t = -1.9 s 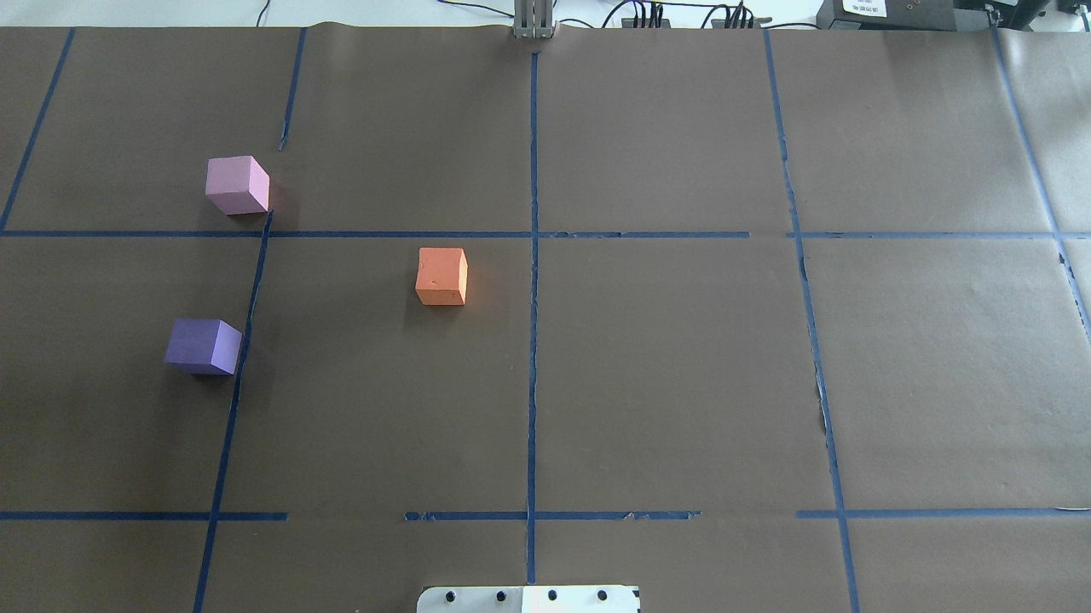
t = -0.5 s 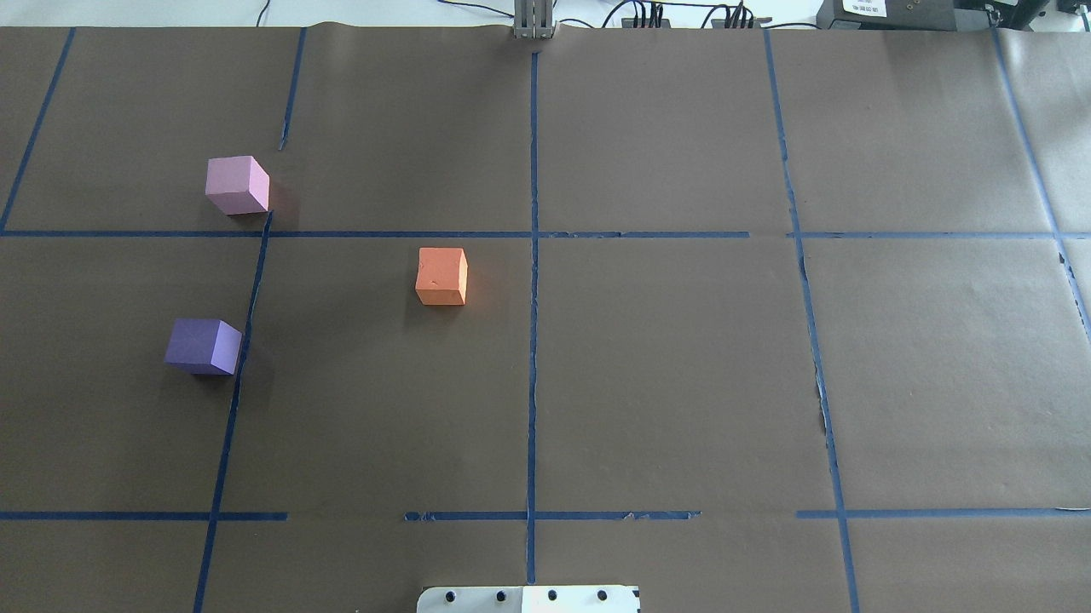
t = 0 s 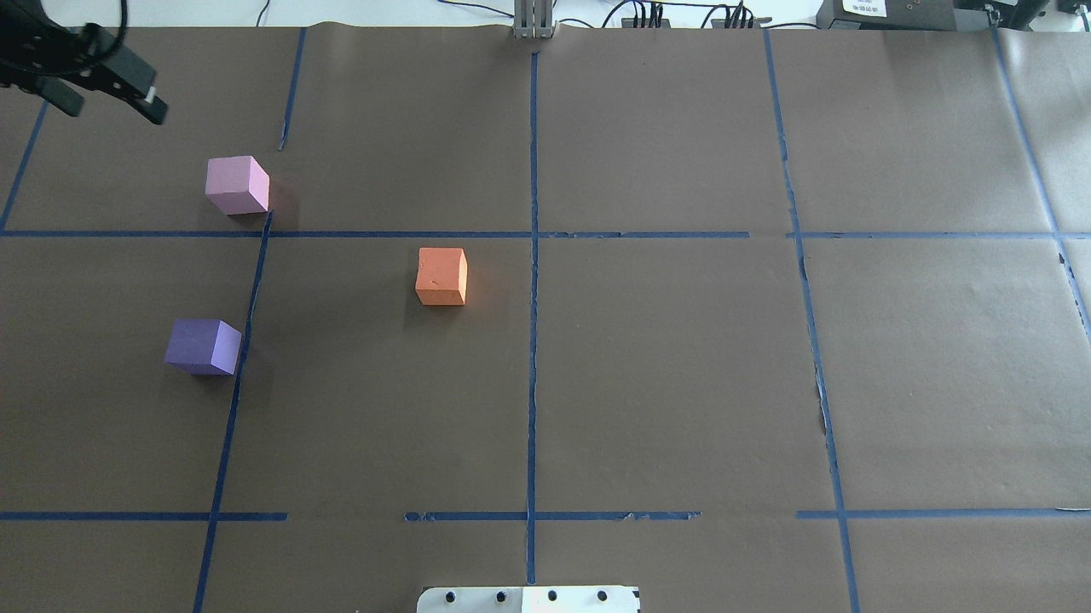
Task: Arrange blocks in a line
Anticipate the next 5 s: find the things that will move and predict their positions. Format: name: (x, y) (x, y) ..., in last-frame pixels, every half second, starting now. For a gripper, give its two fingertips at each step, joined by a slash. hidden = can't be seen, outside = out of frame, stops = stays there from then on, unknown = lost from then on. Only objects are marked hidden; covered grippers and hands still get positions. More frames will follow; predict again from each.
orange block: (442, 276) (442, 276) (442, 276) (442, 276) (442, 276) (442, 276) (442, 276) (443, 274) (447, 269) (421, 251) (348, 231)
black robot gripper: (75, 112)/(160, 121) (270, 196)/(355, 197) (354, 251)/(432, 249) (379, 267)/(454, 265) (398, 267)/(470, 261) (403, 273)/(472, 267) (406, 280)/(474, 274) (411, 282)/(474, 277) (420, 272)/(470, 270) (394, 251)/(443, 250) (318, 231)/(371, 231)

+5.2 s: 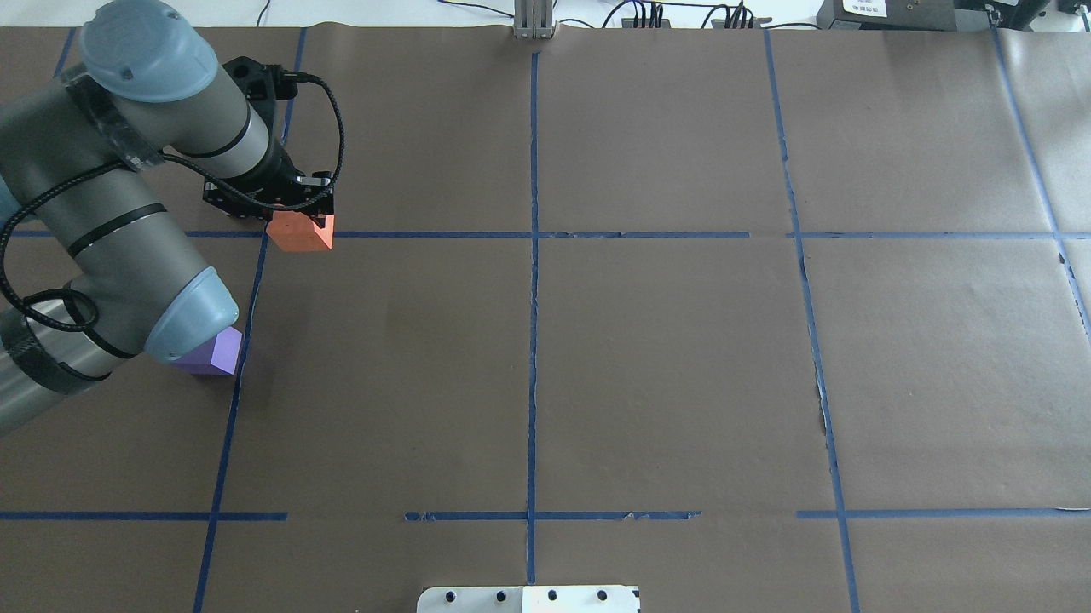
orange block: (300, 223) (252, 240) (233, 254) (226, 262) stops
black robot gripper: (269, 223)/(324, 225) (222, 240)/(274, 243) (203, 255)/(253, 259) (195, 264)/(244, 269) (190, 264)/(240, 269) (186, 262)/(236, 267) (178, 257)/(241, 261) (154, 222)/(229, 225) (100, 166)/(182, 169) (24, 138)/(109, 141) outside

